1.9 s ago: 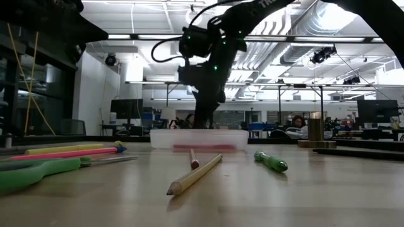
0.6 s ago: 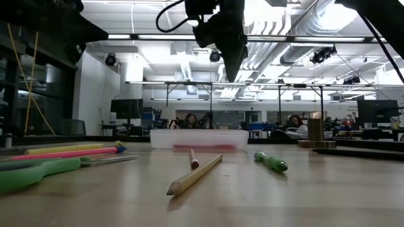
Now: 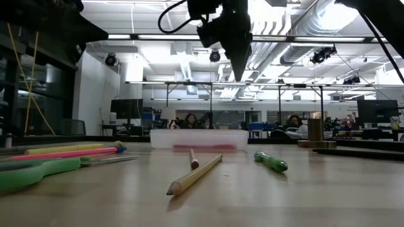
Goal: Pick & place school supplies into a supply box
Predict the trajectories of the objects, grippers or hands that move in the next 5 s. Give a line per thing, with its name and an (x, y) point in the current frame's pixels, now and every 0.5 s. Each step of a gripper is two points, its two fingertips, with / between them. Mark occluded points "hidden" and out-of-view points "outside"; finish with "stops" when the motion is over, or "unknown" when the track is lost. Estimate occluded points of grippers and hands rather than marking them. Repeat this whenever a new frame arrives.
robot's right gripper: (242, 78)/(243, 80) (247, 48)/(248, 50) (254, 28)/(255, 31) (263, 35)/(264, 37) (297, 44)/(297, 47) (327, 40)/(327, 45) (319, 33)/(320, 38) (323, 58)/(325, 61) (329, 60)/(331, 63) (340, 59)/(341, 61) (334, 57)/(336, 61)

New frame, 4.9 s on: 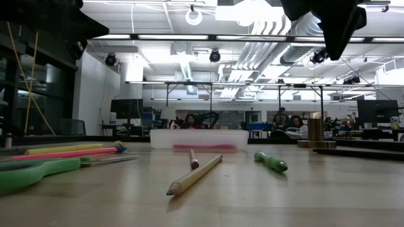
black pen: (360, 154) (360, 154) (360, 154) (360, 154) (360, 154) (360, 154) (359, 154) (342, 132) (313, 95) hidden hidden
robot's left gripper: (109, 33)/(108, 31) (108, 32)/(108, 30) (108, 32)/(108, 30) (108, 32)/(108, 30) (109, 32)/(108, 30) (109, 32)/(108, 30) (109, 33)/(108, 31) (109, 33)/(108, 30) (109, 33)/(108, 30) (118, 19)/(117, 16) (137, 20)/(137, 17)
robot's right gripper: (334, 55)/(336, 58) (363, 101)/(364, 102) (358, 131)/(361, 131) (350, 146)/(353, 146) (351, 162)/(353, 161) (349, 167)/(351, 165) (349, 165)/(350, 164) (337, 154)/(337, 154) (293, 93)/(293, 93) (245, 21)/(245, 21) outside

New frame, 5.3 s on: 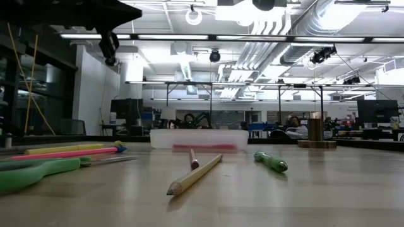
robot's left gripper: (142, 14)/(141, 11) (143, 8)/(142, 5) outside outside (154, 12)/outside (171, 4)/outside (191, 6)/outside (196, 9)/outside (195, 2)/outside (195, 3)/outside (193, 4)/(193, 1)
robot's right gripper: outside outside outside outside outside outside outside outside outside outside outside/(190, 0)

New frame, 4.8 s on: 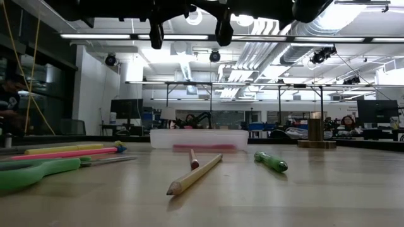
black pen: (187, 4) (179, 3) (167, 6) (167, 9) (168, 10) (180, 26) (187, 44) (193, 56) (198, 73) (199, 92) (199, 107)
robot's left gripper: (195, 4)/(195, 1) (186, 3)/outside (171, 11)/(171, 8) (170, 18)/(170, 15) (171, 18)/(172, 15) (181, 37)/(181, 36) (184, 57)/(184, 56) (189, 66)/(190, 65) (198, 80)/(198, 80) (193, 100)/(193, 100) (192, 113)/(192, 114)
robot's right gripper: outside (196, 0)/(195, 10) (215, 7)/(212, 17) (258, 7)/(256, 17) (286, 8)/(283, 18) (295, 18)/(292, 27) (306, 10)/(303, 19) (311, 12)/(308, 21) (311, 15)/(308, 24) stops

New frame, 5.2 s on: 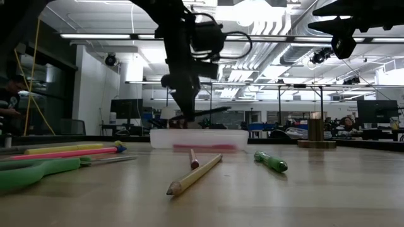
black pen: (199, 113) (198, 129) (198, 129) (196, 144) (191, 146) stops
robot's left gripper: (192, 121)/(191, 121) (188, 136)/(188, 137) (189, 136)/(188, 137) (190, 136)/(188, 137) (187, 129)/(185, 130) (186, 92)/(188, 91) (164, 73)/(167, 72) (145, 67)/(149, 66) (129, 92)/(136, 91) (127, 103)/(135, 102) (123, 118)/(132, 117)
robot's right gripper: (310, 17)/(308, 25) (310, 17)/(308, 25) (310, 16)/(308, 25) (310, 16)/(308, 25) (310, 16)/(308, 25) (311, 15)/(309, 24) (312, 16)/(309, 25) (317, 29)/(314, 38) (319, 40)/(316, 47) (328, 38)/(325, 45) (328, 37)/(326, 44)

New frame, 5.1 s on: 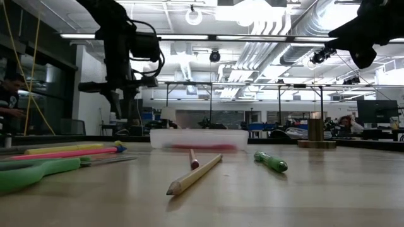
yellow eraser cap: (119, 144) (119, 144) (119, 144) (120, 145) (124, 145) (124, 145) (125, 144) (128, 141) hidden (148, 146) (148, 146)
robot's left gripper: (120, 120)/(129, 119) (122, 123)/(130, 122) (122, 131)/(132, 130) (119, 145)/(129, 145) (116, 152)/(126, 152) (116, 152)/(125, 152) (121, 152)/(122, 152) (128, 137)/(129, 137) (136, 104)/(137, 104) (136, 90)/(137, 90) (150, 94)/(155, 92)

